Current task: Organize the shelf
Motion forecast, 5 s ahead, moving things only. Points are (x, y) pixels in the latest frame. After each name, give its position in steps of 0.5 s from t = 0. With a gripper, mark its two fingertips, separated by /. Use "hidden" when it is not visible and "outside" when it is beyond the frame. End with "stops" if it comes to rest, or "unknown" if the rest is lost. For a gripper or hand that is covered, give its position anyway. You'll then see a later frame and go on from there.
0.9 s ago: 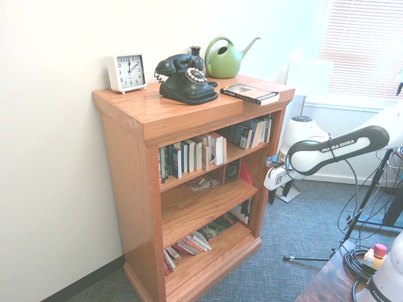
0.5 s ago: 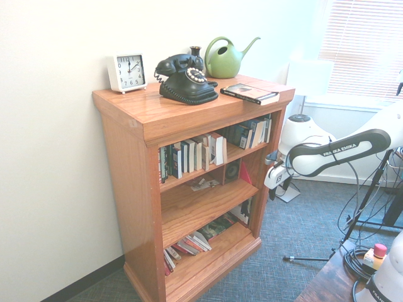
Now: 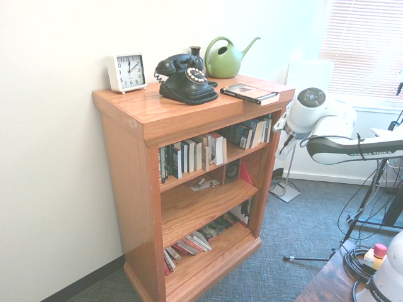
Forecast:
black paperback book: (249, 94) (249, 94) (249, 94) (249, 94) (249, 94) (249, 94) (247, 92) (254, 91) (279, 100) (283, 124) (269, 138)
white robot gripper with black fingers: (279, 155)/(286, 147) (281, 130)/(287, 113) (269, 114)/(274, 97) (259, 106)/(265, 90) (259, 104)/(264, 89) (259, 100)/(261, 93) (257, 97)/(258, 92) (263, 95)/(266, 91) (288, 101)/(291, 98) (291, 124)/(295, 122) (277, 137)/(281, 135)

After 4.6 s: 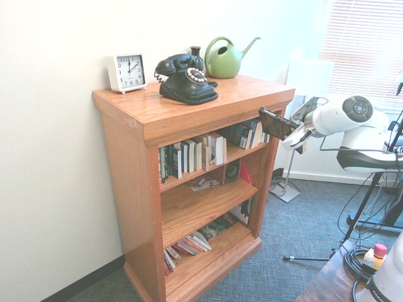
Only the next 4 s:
black paperback book: (282, 130) (266, 140) (250, 150) (240, 150) (234, 146) (229, 146) (226, 145) stops
white robot gripper with black fingers: (290, 130)/(294, 127) (273, 139)/(277, 137) (257, 148)/(260, 146) (246, 147)/(249, 145) (239, 144)/(243, 142) (234, 144)/(238, 141) (230, 144)/(235, 140) (226, 145)/(239, 138) (225, 144)/(239, 137)

